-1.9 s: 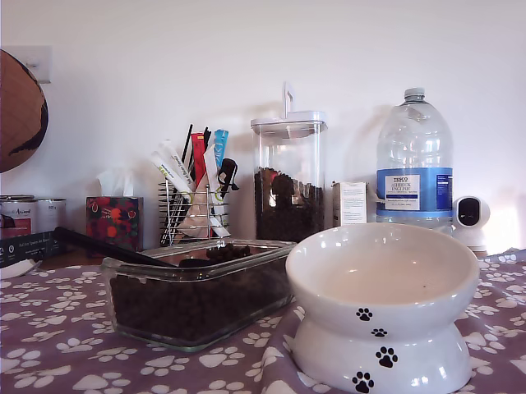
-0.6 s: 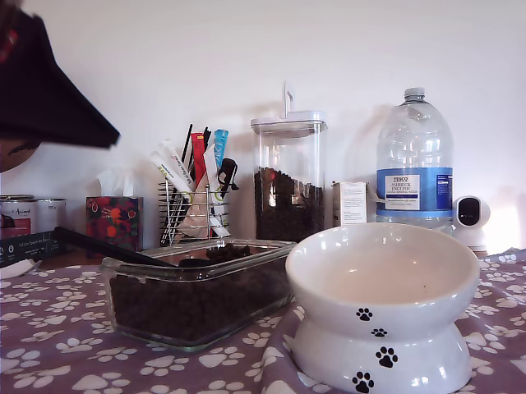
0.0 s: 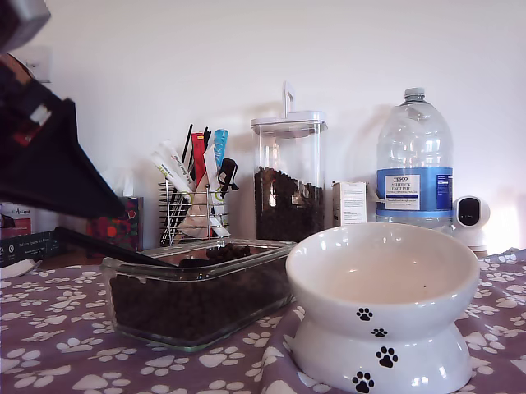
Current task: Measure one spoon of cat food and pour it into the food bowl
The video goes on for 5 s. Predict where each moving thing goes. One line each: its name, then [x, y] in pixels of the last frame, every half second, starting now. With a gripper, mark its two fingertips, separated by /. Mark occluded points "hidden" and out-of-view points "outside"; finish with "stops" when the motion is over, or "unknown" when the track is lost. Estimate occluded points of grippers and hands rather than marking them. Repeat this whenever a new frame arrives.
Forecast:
black measuring spoon: [146, 261] [146, 261] [146, 261] [146, 261] [146, 261] [146, 261] [156, 258] [154, 259] [167, 222] [172, 132] [145, 181]
left gripper: [122, 213]/[115, 214] [128, 241]/[123, 247] [126, 255]/[123, 253] [124, 263]/[124, 256] [126, 265]/[126, 256] [126, 260]/[127, 254] [120, 259]/[122, 254] [114, 260]/[118, 255] [131, 219]/[134, 215] [136, 118]/[140, 114] [102, 144]/[107, 142]

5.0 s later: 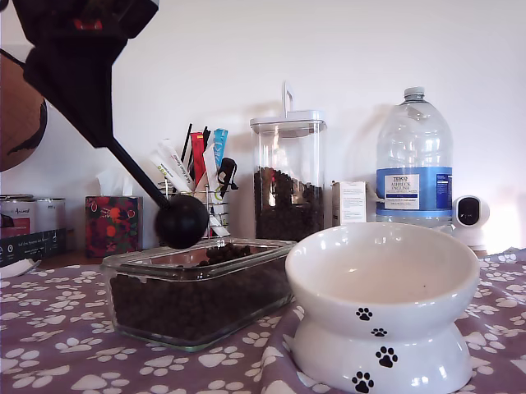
black measuring spoon: [145, 181] [154, 217] [166, 224] [181, 231] [186, 234] [192, 233] [191, 236] [186, 250] [184, 262] [189, 268] [197, 268]
left gripper: [102, 144]/[107, 142] [122, 182]/[127, 179] [143, 192]/[148, 189] [158, 200]/[163, 198] [162, 203]/[167, 201] [169, 204]/[174, 202] [164, 210]/[169, 207] [150, 237]/[155, 234] [143, 261]/[148, 257] [149, 274]/[154, 269] [159, 274]/[164, 270]

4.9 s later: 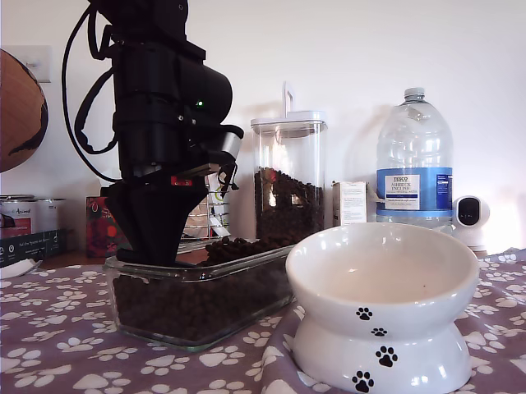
black measuring spoon: [199, 268] [193, 268] [186, 263] [178, 247] [169, 242] [157, 230] [153, 223] [165, 220] [222, 196] [287, 180] [309, 182]
left gripper: [161, 274]/[166, 270] [154, 274]/[159, 270] [146, 268]/[151, 264] [137, 252]/[142, 248] [128, 247]/[133, 243] [110, 239]/[116, 234] [107, 245]/[112, 238] [120, 245]/[122, 237] [178, 226]/[178, 218] [239, 217]/[242, 208] [270, 214]/[268, 215]

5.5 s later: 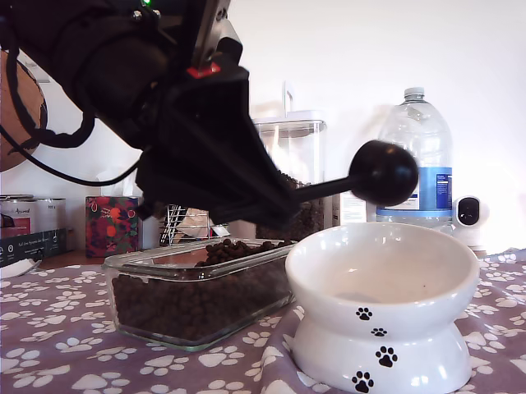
black measuring spoon: [321, 189] [326, 189] [331, 189] [332, 168] [332, 142] [326, 169] [304, 163] [251, 162] [212, 187] [193, 208] [175, 228]
spoonful of brown cat kibble: hidden hidden [360, 296] [364, 294] [370, 295] stops
left gripper: [294, 212]/[284, 224] [302, 198]/[291, 214] [310, 184]/[298, 204] [306, 151]/[300, 175] [300, 121]/[300, 146] [307, 157]/[301, 178] [299, 161]/[290, 180] [232, 178]/[225, 188] [178, 209]/[173, 211] [152, 224]/[151, 223] [125, 240]/[129, 235]

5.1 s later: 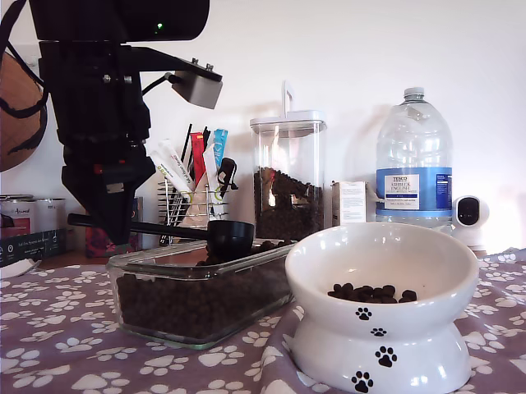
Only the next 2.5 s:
black measuring spoon: [171, 232] [166, 251] [162, 259] stops
left gripper: [120, 243]/[124, 237] [127, 246]/[132, 235] [174, 150]/[173, 146] outside outside outside
right gripper: outside [523, 126]/[524, 133] [520, 74]/[522, 81] outside outside outside

